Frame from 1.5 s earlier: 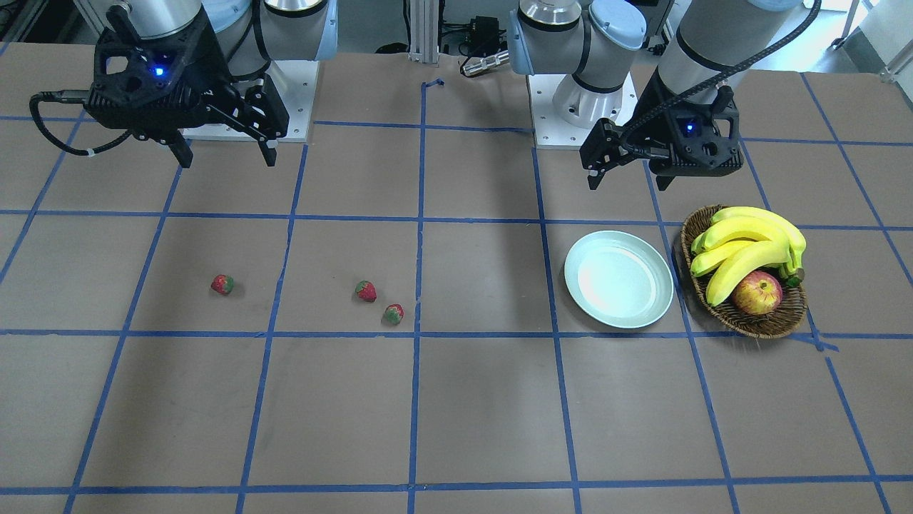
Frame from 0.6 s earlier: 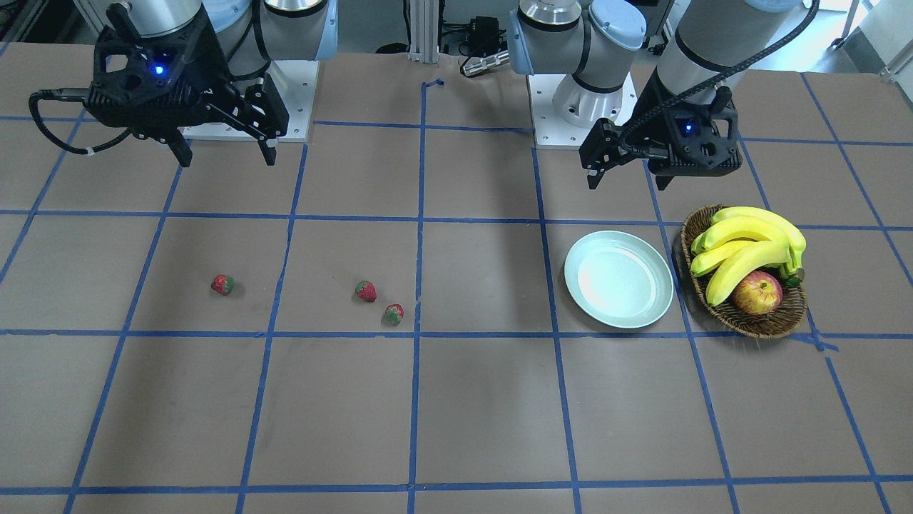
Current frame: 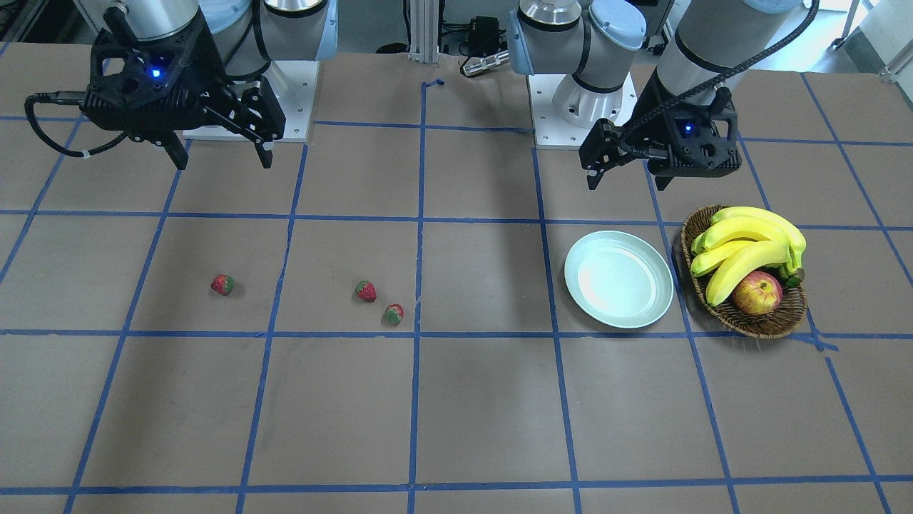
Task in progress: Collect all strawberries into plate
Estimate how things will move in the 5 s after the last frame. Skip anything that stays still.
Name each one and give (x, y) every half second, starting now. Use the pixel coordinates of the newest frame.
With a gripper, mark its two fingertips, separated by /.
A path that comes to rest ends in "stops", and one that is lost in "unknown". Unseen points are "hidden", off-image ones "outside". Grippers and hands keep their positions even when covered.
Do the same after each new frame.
robot's right gripper: (266, 163)/(189, 164) (265, 166)/(188, 167) (269, 177)/(193, 178) (275, 194)/(201, 195) (317, 259)/(248, 258) (400, 298)/(342, 303) (417, 305)/(367, 311) (420, 306)/(376, 312) (409, 309)/(390, 312) (417, 312)/(400, 314) (472, 298)/(456, 298)

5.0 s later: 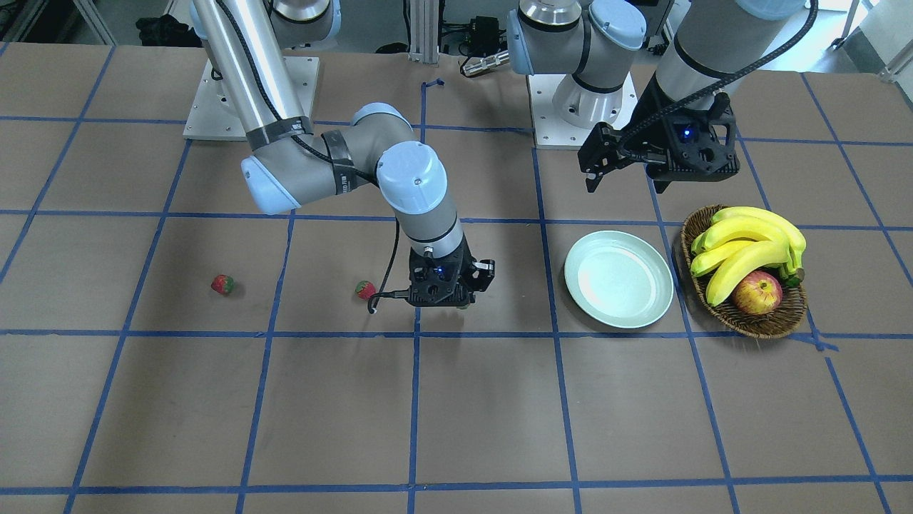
red strawberry: (365, 291) (365, 291) (365, 291) hidden hidden hidden hidden hidden (472, 278) stops
robot's right gripper: (471, 298)/(454, 298) (506, 293)/(490, 293) (512, 291)/(473, 292) (465, 294)/(412, 299) (398, 289)/(348, 293) (382, 284)/(349, 286) (376, 286)/(358, 288) (398, 288)/(380, 289) (468, 274)/(451, 273) (484, 272)/(467, 271) (488, 273)/(440, 272)

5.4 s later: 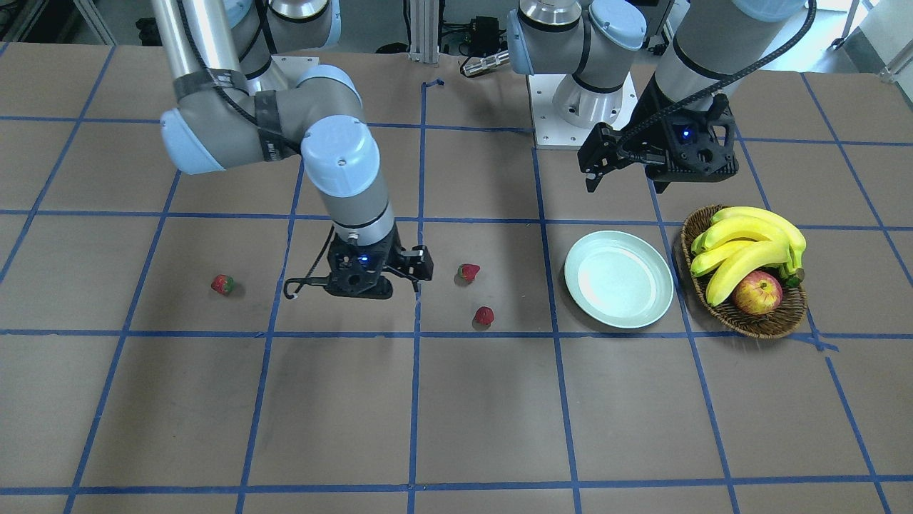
red strawberry: (222, 284) (222, 284) (222, 284) (222, 284) (221, 286) (220, 290) (297, 282) (378, 281) (461, 283) (460, 288) (456, 293)
robot's right gripper: (413, 286)/(362, 283) (293, 278)/(240, 277) (248, 271)/(196, 273) (251, 273)/(205, 277) (246, 279)/(214, 282) (233, 286)/(212, 288) (294, 283)/(272, 284) (408, 279)/(387, 279) (475, 281)/(455, 279) (479, 281)/(457, 279) (489, 277)/(439, 273)

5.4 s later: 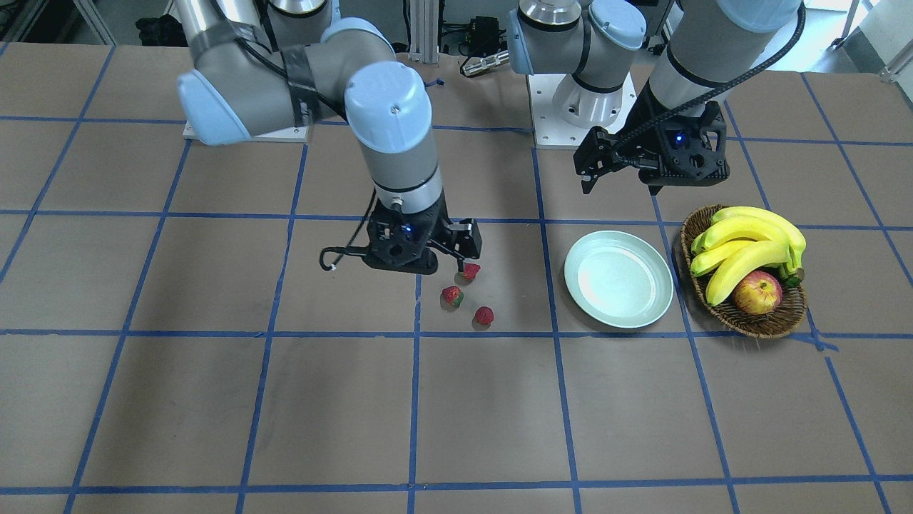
red strawberry: (484, 317) (484, 317) (484, 317) (484, 317) hidden hidden hidden hidden (492, 317) (527, 318) (561, 318)
robot's left gripper: (647, 193)/(586, 191) (647, 207)/(587, 205) (636, 257)/(579, 256) (600, 297)/(545, 296) (543, 312)/(490, 309) (525, 313)/(475, 311) (514, 314)/(466, 312) (510, 313)/(466, 311) (495, 315)/(474, 313) (493, 315)/(476, 314) (538, 320)/(519, 320)
robot's right gripper: (446, 260)/(389, 254) (330, 193)/(260, 188) (273, 150)/(197, 147) stops

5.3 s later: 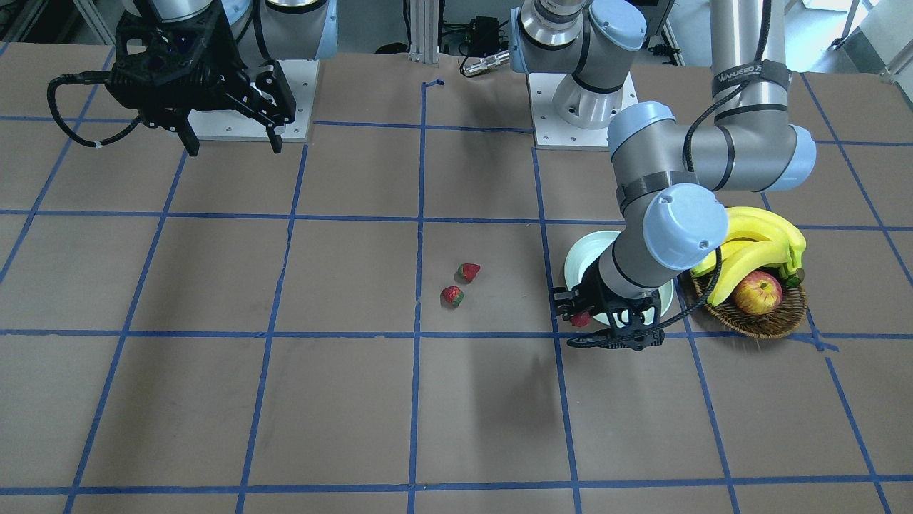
red strawberry: (579, 318) (595, 306) (611, 293) hidden hidden hidden (619, 287) (619, 287) (619, 287) (619, 287) hidden
robot's left gripper: (579, 314)/(560, 315) (631, 293)/(614, 294) (630, 280)/(613, 281) (650, 289)/(603, 293) (574, 301)/(522, 298) (507, 301)/(455, 295) (484, 302)/(436, 295) (476, 302)/(433, 296) (470, 300)/(437, 296) (460, 300)/(443, 297) (471, 311)/(453, 309)

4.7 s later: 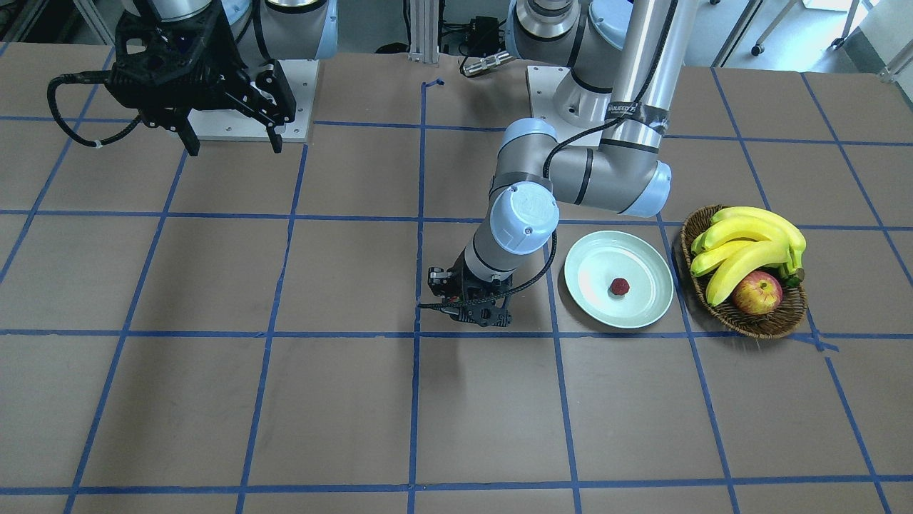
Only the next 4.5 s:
red strawberry: (452, 297) hidden hidden hidden hidden hidden (586, 266) stops
robot's left gripper: (460, 302)/(443, 300) (500, 318)/(482, 317) (612, 314)/(592, 312) (622, 289)/(605, 286) (626, 289)/(596, 284) (604, 291)/(554, 287) (522, 280)/(472, 279) (491, 277)/(444, 275) (486, 273)/(442, 271) (484, 269)/(442, 268)

